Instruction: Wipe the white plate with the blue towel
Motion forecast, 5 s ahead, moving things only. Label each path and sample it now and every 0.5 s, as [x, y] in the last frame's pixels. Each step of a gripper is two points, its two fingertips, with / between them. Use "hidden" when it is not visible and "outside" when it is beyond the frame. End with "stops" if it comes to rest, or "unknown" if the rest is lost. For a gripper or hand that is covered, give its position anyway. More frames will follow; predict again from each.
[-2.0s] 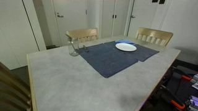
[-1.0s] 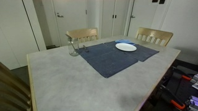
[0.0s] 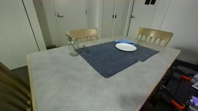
gripper: [151, 4]/[147, 4] [139, 12]/[135, 13] [136, 15]/[132, 16] [131, 13]/[126, 14] [125, 16]/[120, 18] [121, 24]/[117, 26] [120, 25]/[115, 28] [116, 28]/[112, 32] [119, 27]/[116, 32] [119, 27]/[116, 32] [120, 27]/[119, 32]

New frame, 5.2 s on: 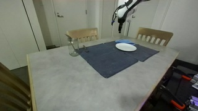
blue towel: [125, 42] [125, 42] [125, 42] [125, 42] [125, 42] [125, 42] [125, 42] [125, 42] [124, 40] [124, 34] [124, 27]
gripper: [121, 28]/[120, 33] [126, 30]/[125, 33] [125, 32]/[125, 34] [124, 35]/[124, 38] [125, 38]/[125, 41] [125, 40]/[125, 42] [126, 42]/[126, 43] [125, 41]/[125, 42] [124, 38]/[124, 38] [124, 29]/[124, 30] [125, 21]/[125, 21]

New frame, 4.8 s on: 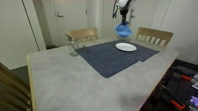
blue towel: [123, 30] [126, 25] [130, 26] [129, 31] [127, 37] [130, 39] [129, 43] [128, 44] [128, 46] [127, 47] [125, 47]
gripper: [124, 24]/[124, 24] [128, 17]/[128, 18] [134, 20]/[133, 20] [131, 24]/[131, 24] [130, 30]/[130, 31] [134, 33]/[134, 34] [132, 41]/[132, 41] [130, 43]/[130, 44] [130, 46]/[129, 47] [129, 49]/[129, 49] [127, 50]/[127, 50]

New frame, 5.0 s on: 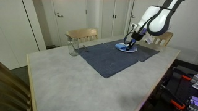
blue towel: [125, 47] [126, 47] [128, 45] [127, 45] [124, 46] [124, 46] [129, 46] [130, 46] [128, 47] [127, 48] [126, 44]
gripper: [127, 50]/[127, 50] [127, 49]/[127, 49] [130, 46]/[130, 46] [128, 47]/[128, 47] [125, 49]/[125, 49] [126, 49]/[126, 49] [133, 47]/[133, 47] [133, 48]/[133, 49] [129, 50]/[129, 50] [128, 51]/[128, 51] [128, 44]/[128, 45]

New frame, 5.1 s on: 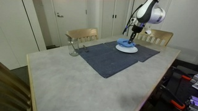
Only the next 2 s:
blue towel: [126, 43] [131, 38] [138, 39] [140, 43] [140, 44]
gripper: [129, 43]/[129, 43] [134, 34]/[134, 34] [141, 33]/[141, 34] [144, 41]/[143, 41] [141, 43]/[140, 44]

